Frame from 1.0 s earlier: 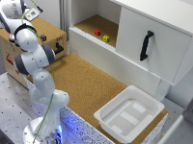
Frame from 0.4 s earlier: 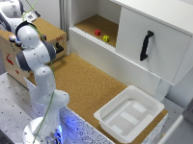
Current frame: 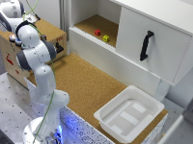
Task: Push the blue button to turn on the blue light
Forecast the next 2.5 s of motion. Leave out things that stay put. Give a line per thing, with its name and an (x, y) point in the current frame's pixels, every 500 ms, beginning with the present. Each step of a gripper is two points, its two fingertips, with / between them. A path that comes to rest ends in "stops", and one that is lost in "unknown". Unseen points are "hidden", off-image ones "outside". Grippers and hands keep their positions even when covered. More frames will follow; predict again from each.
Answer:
robot gripper: (24, 32)/(25, 33) (24, 34)/(26, 35) (25, 36)/(27, 36) (25, 36)/(27, 37) (24, 30)/(25, 31) (24, 25)/(26, 26)

